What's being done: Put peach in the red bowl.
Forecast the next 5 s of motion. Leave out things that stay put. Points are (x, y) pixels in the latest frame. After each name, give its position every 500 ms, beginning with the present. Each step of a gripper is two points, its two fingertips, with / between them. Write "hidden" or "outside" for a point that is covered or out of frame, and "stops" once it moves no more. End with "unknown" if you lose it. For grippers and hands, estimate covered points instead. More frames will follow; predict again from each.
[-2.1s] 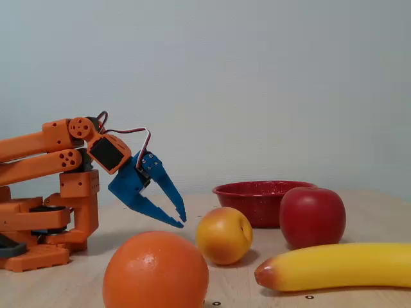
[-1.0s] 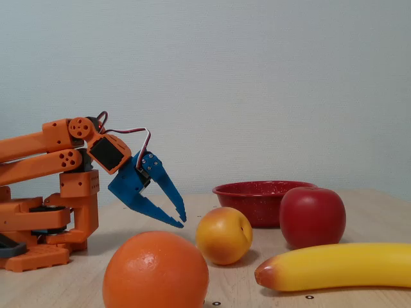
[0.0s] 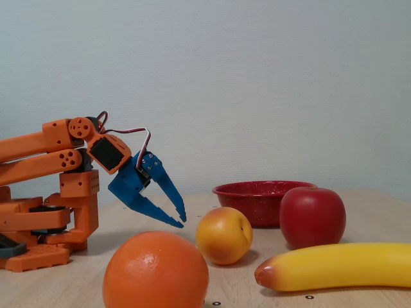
gripper: (173, 249)/(173, 249) (173, 249)/(173, 249) (173, 249)/(173, 249) (178, 245)/(178, 245) (176, 222)/(176, 222) (173, 182)/(174, 182) (160, 167)/(160, 167) (159, 180)/(159, 180) (157, 189)/(214, 193) (174, 203)/(239, 210) (182, 220)/(251, 232)

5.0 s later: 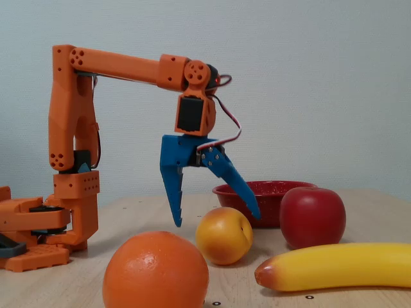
gripper: (182, 220)/(251, 232) (194, 231)/(263, 241) (199, 239)/(270, 248) (198, 242)/(269, 252) (199, 243)/(269, 252) (200, 247)/(265, 254) (201, 248)/(263, 255) (205, 249)/(263, 253) (207, 249)/(266, 254) (205, 251)/(265, 259) (204, 252)/(263, 260)

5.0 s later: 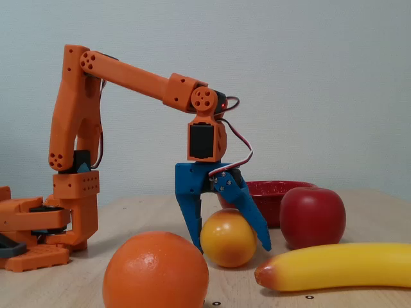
yellow peach: (229, 238) (232, 238) (233, 238) (213, 223) (232, 191) (251, 158) (270, 126) (269, 144) (267, 162) (265, 180) (267, 190)
gripper: (204, 252)/(263, 260) (205, 253)/(258, 260) (205, 254)/(259, 259) (186, 236)/(242, 242) (205, 194)/(262, 185) (227, 152)/(281, 133) (259, 146)/(297, 121) (249, 145)/(277, 122) (247, 171)/(275, 153) (255, 195)/(283, 181) (247, 208)/(276, 198)

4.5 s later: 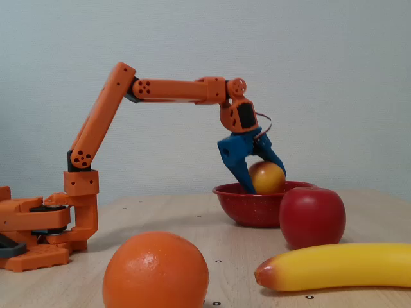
yellow peach: (265, 180) (267, 190) (268, 200) (268, 202) (264, 203) (261, 204) stops
gripper: (255, 195)/(283, 181) (247, 208)/(276, 198) (244, 207)/(281, 196) (251, 157)/(285, 135) (245, 131)/(245, 131) (209, 129)/(209, 129) (169, 159)/(169, 159) (169, 243)/(169, 243) (161, 253)/(161, 253) stops

